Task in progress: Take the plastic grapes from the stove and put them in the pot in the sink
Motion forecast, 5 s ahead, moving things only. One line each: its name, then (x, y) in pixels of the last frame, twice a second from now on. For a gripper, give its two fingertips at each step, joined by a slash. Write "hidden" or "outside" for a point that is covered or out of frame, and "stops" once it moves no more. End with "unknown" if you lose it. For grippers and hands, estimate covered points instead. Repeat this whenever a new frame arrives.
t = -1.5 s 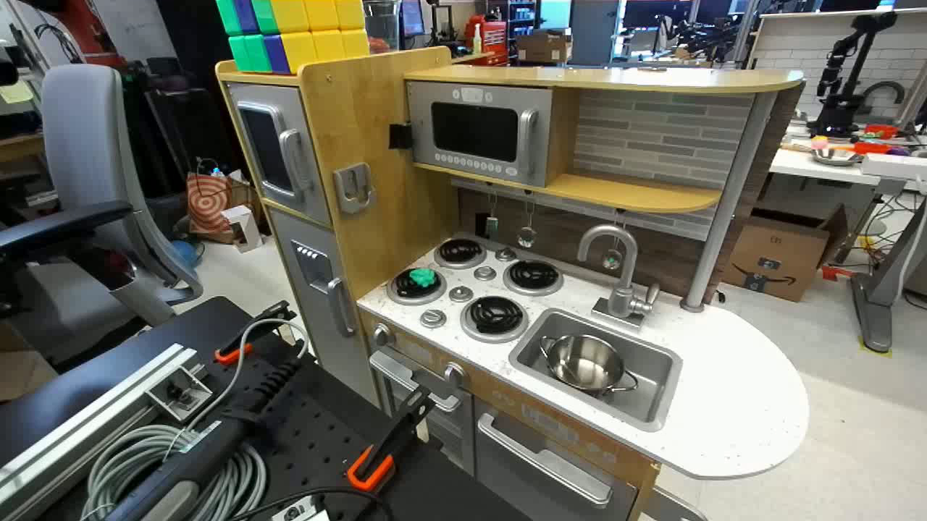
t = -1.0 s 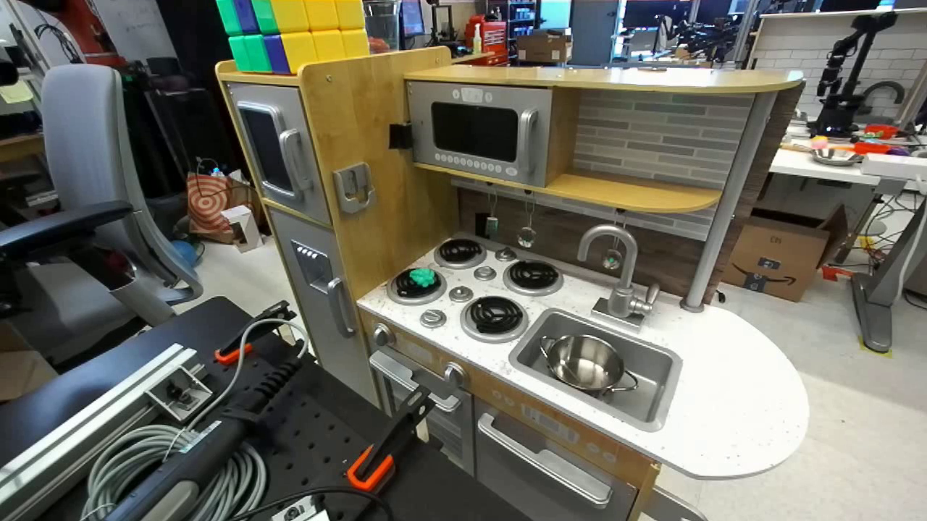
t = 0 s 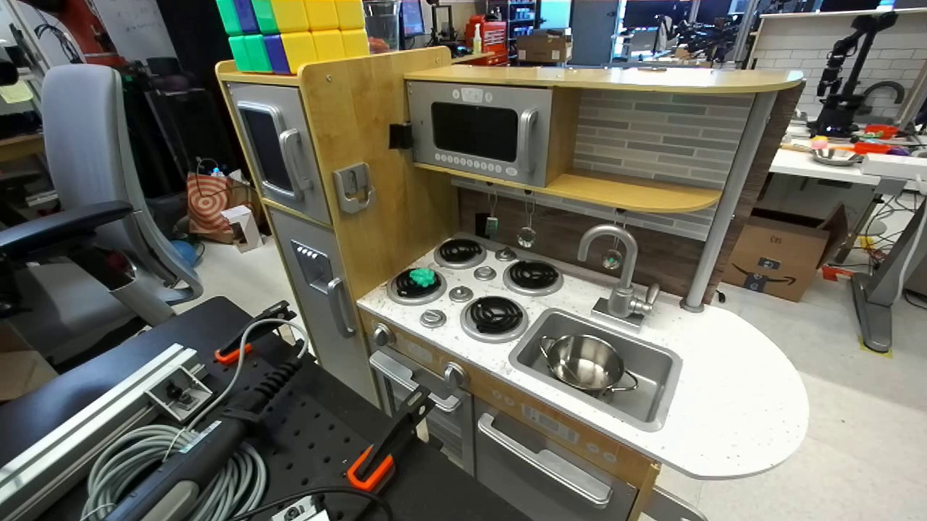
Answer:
gripper: outside outside (308, 63)/(200, 68) (395, 71)/(318, 93) (428, 155)/(367, 164) (448, 192)/(393, 197) (446, 194)/(393, 198) (437, 227)/(388, 230) (439, 246)/(387, 255) (466, 235)/(417, 252) (464, 237)/(418, 255)

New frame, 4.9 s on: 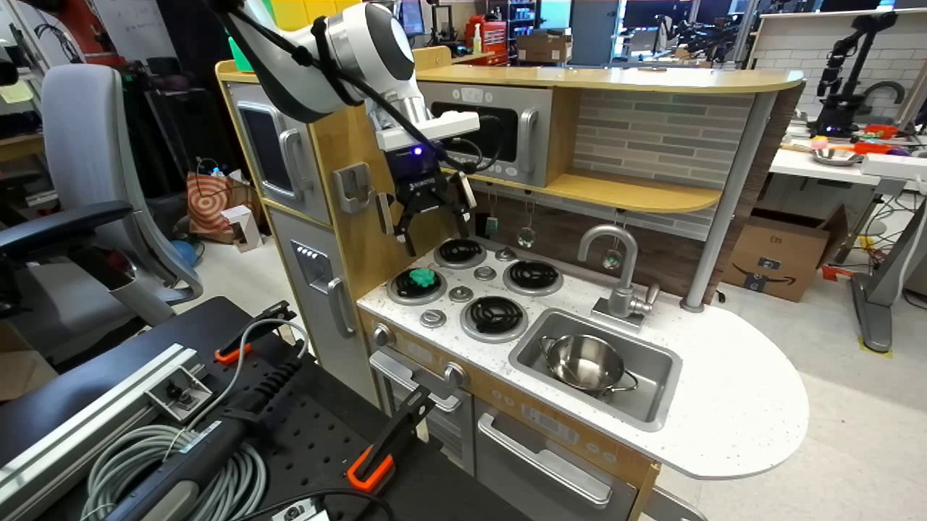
green plastic grapes: (422, 276) (422, 276) (422, 276) (422, 276) (422, 276) (425, 277) (436, 279) (447, 281) (497, 306) (550, 333) (576, 342)
gripper: (466, 237)/(418, 254) (455, 248)/(414, 267) (446, 271)/(408, 288) (443, 258)/(408, 275) (439, 269)/(405, 284) (436, 275)/(411, 286) (433, 279)/(418, 286) (456, 283)/(439, 289) (523, 299)/(501, 304) (573, 340)/(546, 342) (602, 353)/(573, 351)

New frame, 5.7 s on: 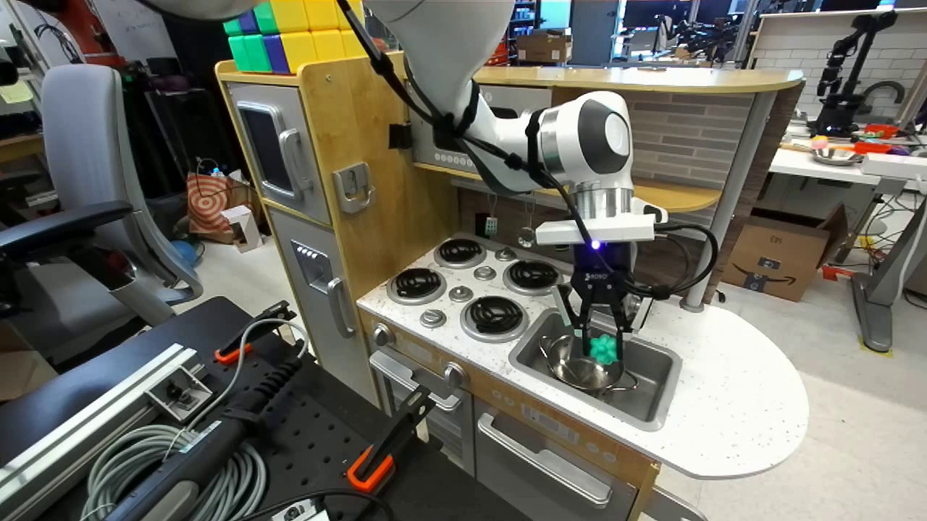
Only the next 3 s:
green plastic grapes: (603, 349) (585, 364) (586, 372) (595, 377) stops
gripper: (621, 358)/(592, 355) (614, 354)/(583, 352) (634, 335)/(574, 334) (608, 328)/(553, 327) (581, 315)/(532, 316) (572, 279)/(525, 287) unknown

